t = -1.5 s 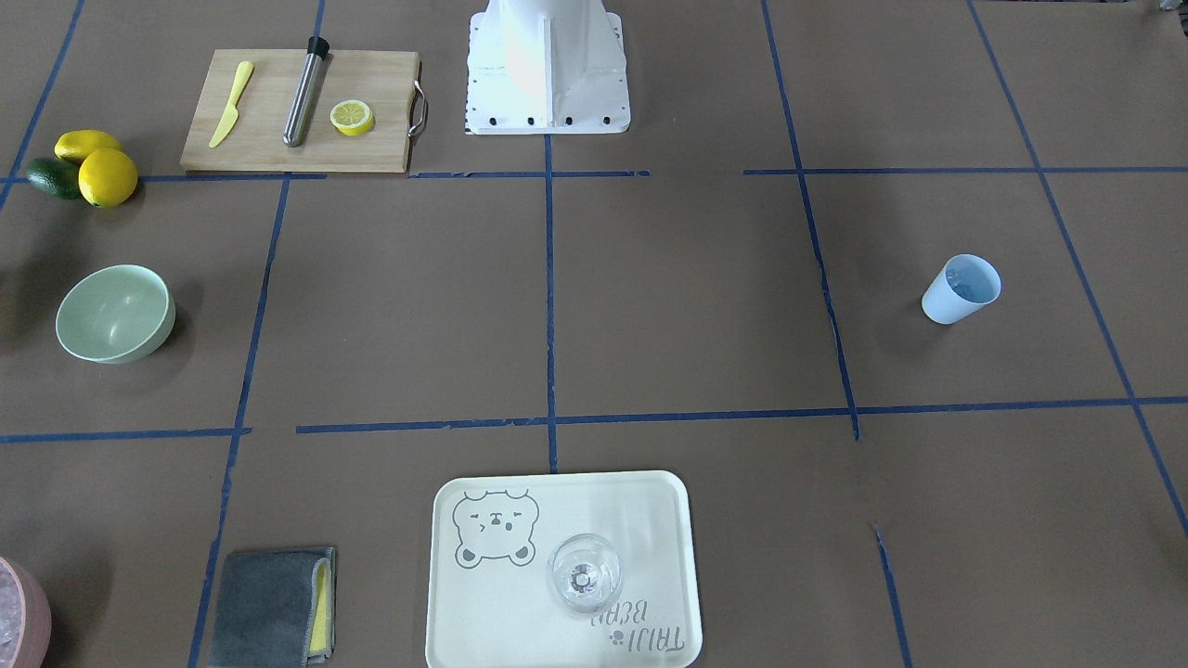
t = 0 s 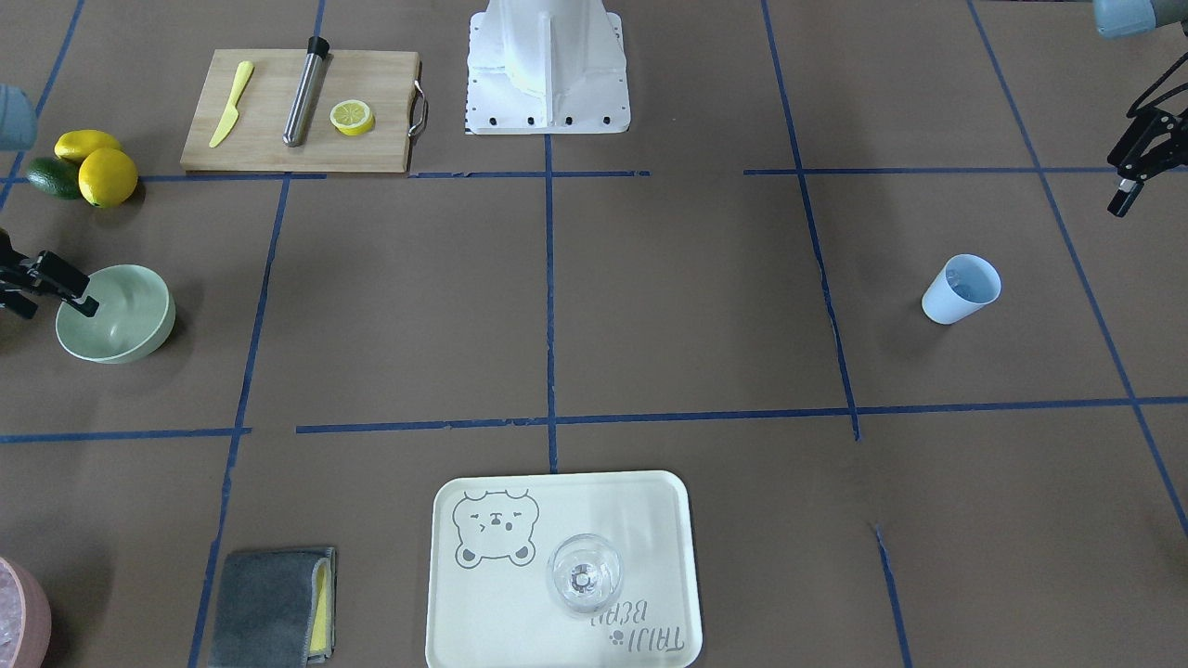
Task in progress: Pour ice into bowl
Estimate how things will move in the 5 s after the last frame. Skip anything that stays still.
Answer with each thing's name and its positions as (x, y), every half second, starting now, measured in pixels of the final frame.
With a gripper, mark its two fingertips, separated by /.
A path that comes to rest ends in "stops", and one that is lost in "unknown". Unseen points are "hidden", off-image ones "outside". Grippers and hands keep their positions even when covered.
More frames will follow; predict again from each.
green bowl: (115, 314) (124, 314) (222, 296) (329, 276) (436, 254) (519, 233) (555, 225) (598, 233) (633, 249) (661, 264) (688, 280)
robot's left gripper: outside/(1118, 214) outside/(1118, 216) outside/(1116, 217) (1127, 234)/(1051, 221) (1032, 241)/(967, 234) (1003, 253)/(942, 251) (991, 280)/(931, 281) (989, 293)/(928, 294) (983, 300)/(926, 302) (984, 301)/(937, 302) (993, 294)/(943, 293)
robot's right gripper: (96, 310)/(39, 313) (103, 314)/(83, 315) (123, 297)/(120, 297) (232, 279)/(229, 279) (422, 252)/(419, 251) (480, 231)/(477, 230) (509, 223)/(506, 223) (554, 232)/(551, 232) (590, 244)/(587, 244) (622, 259)/(620, 259) (644, 277)/(641, 277)

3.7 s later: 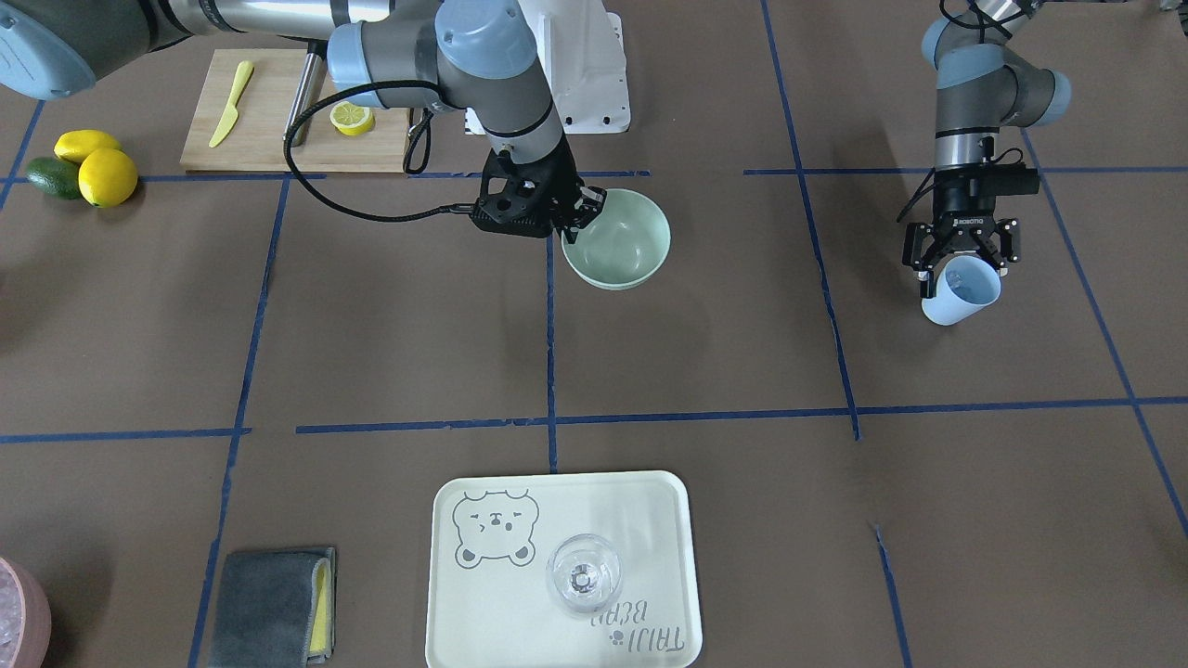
green bowl: (616, 239) (644, 255) (672, 270) (691, 284) stops
light blue cup: (962, 289) (965, 286) (968, 283) (967, 278) (941, 271) (860, 259) (796, 250) (787, 250) (778, 250) (782, 252) (790, 254)
robot's left gripper: (989, 296)/(928, 298) (979, 303)/(932, 305) (989, 298)/(941, 297) (991, 291)/(941, 290) (974, 287)/(921, 284) (884, 285)/(832, 283) (824, 257)/(775, 263) (807, 246)/(767, 258) (791, 249)/(766, 265) (785, 251)/(774, 269) (791, 252)/(790, 271)
robot's right gripper: (570, 238)/(567, 237) (603, 249)/(600, 248) (634, 265)/(631, 264) (647, 281)/(641, 281) (654, 268)/(602, 264) (573, 250)/(511, 252) (558, 251)/(497, 253) stops

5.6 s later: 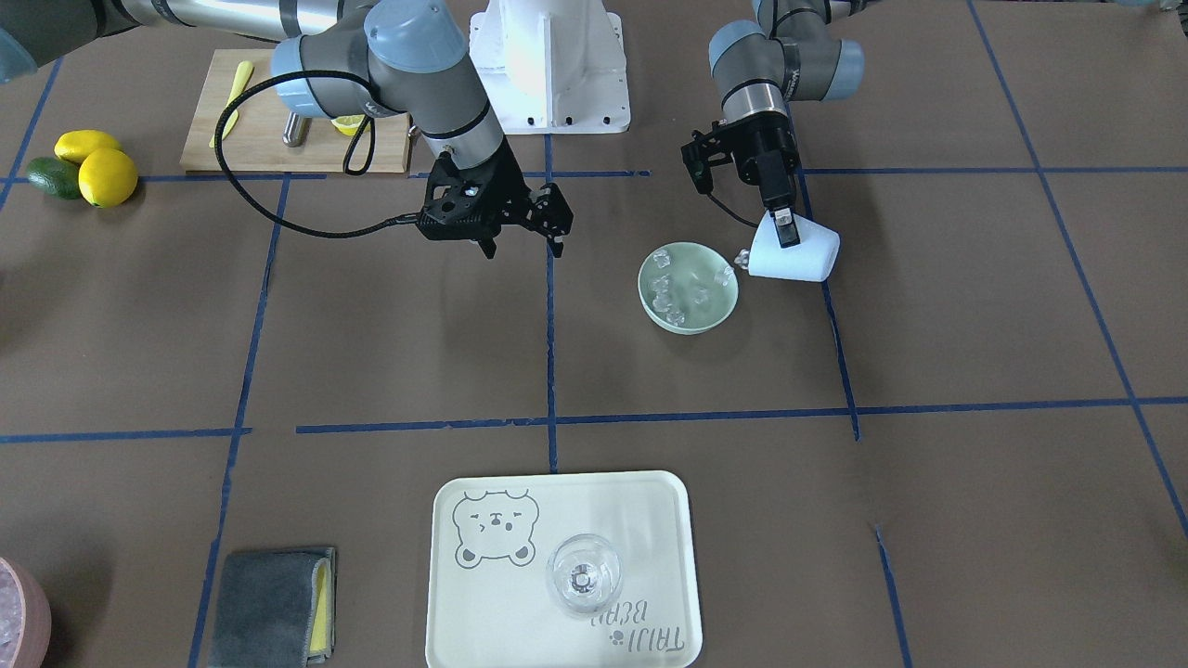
light blue cup: (793, 249) (787, 246) (782, 243) (776, 239) (775, 236) (806, 238) (836, 240) (878, 246) (933, 259) (964, 273) (994, 287)
robot's left gripper: (792, 245)/(797, 266) (791, 245)/(797, 265) (788, 236)/(791, 257) (769, 242)/(768, 254) (780, 244)/(767, 250) (826, 255)/(790, 254) (860, 259)/(808, 255) (902, 258)/(848, 255) (960, 278)/(903, 274) (989, 294)/(932, 289) (1017, 309)/(968, 300)
robot's right gripper: (557, 253)/(495, 254) (557, 252)/(495, 254) (557, 252)/(496, 253) (559, 251)/(498, 252) (564, 247)/(502, 248) (575, 239)/(514, 240) (616, 249)/(554, 248) (657, 278)/(594, 276) (671, 289)/(610, 285) (664, 286)/(621, 283) (648, 287)/(645, 286)

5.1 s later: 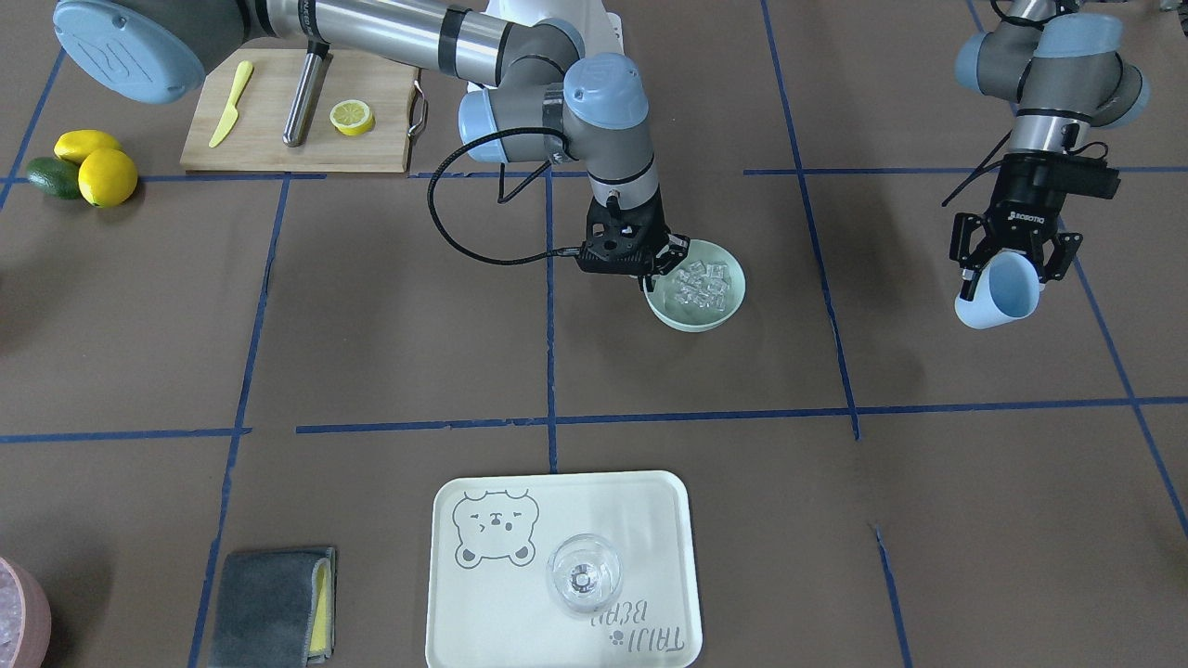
green bowl: (694, 286) (648, 277) (601, 268) (556, 264) (514, 265) (471, 265) (387, 274) (292, 284) (205, 287) (119, 289) (113, 291)
ice cubes: (700, 286) (652, 280) (604, 274) (559, 272) (519, 273) (478, 274) (395, 282) (301, 292) (219, 294) (137, 295) (134, 297)
robot's left gripper: (1023, 308)/(976, 298) (1063, 305)/(1020, 301) (1039, 302)/(997, 299) (1011, 296)/(969, 293) (1016, 293)/(964, 289) (1023, 287)/(961, 282) (1039, 264)/(970, 256) (1096, 267)/(1016, 261) (1139, 264)/(1047, 259) (1172, 262)/(1077, 253) (1172, 263)/(1077, 253)
robot's right gripper: (649, 287)/(646, 287) (640, 284)/(636, 284) (566, 270)/(563, 269) (516, 268)/(513, 267) (478, 262)/(474, 262) (429, 267)/(426, 267) (354, 276)/(351, 276) (237, 291)/(233, 292) (118, 293)/(114, 293) (76, 294)/(73, 294) (74, 290)/(67, 290)

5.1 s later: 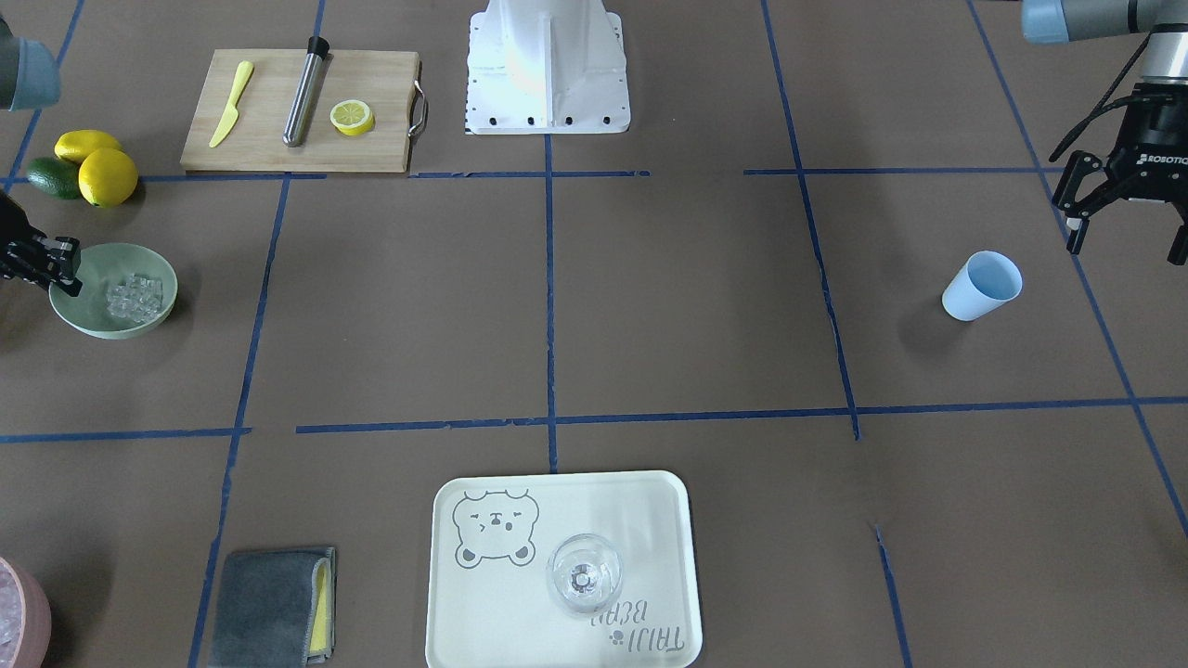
robot's left gripper: (1172, 263)/(1077, 253) (1170, 271)/(1077, 262) outside/(1105, 262) outside/(1161, 235) outside/(1177, 215) outside outside outside outside outside outside
robot's right gripper: (76, 290)/(65, 290) (59, 287)/outside outside outside outside outside outside outside outside outside outside

